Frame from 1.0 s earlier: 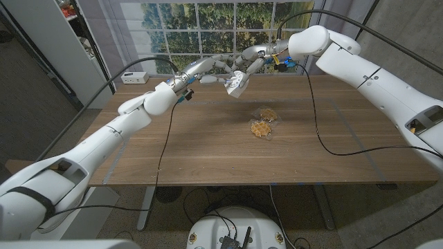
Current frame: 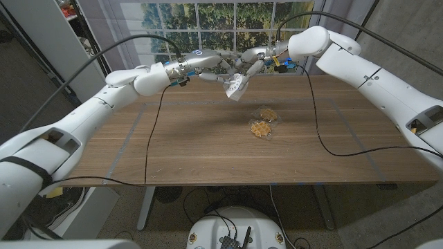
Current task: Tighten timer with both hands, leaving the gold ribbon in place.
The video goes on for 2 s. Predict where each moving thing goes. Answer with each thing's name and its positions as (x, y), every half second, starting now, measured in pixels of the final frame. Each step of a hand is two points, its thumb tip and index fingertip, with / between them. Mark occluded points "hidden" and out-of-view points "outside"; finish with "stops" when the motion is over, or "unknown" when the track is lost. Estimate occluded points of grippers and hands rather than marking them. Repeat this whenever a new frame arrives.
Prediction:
left robot hand: (226, 82)/(233, 75) (230, 78)/(236, 73) (233, 72)/(241, 67) (234, 62)/(241, 54) (233, 54)/(237, 44)

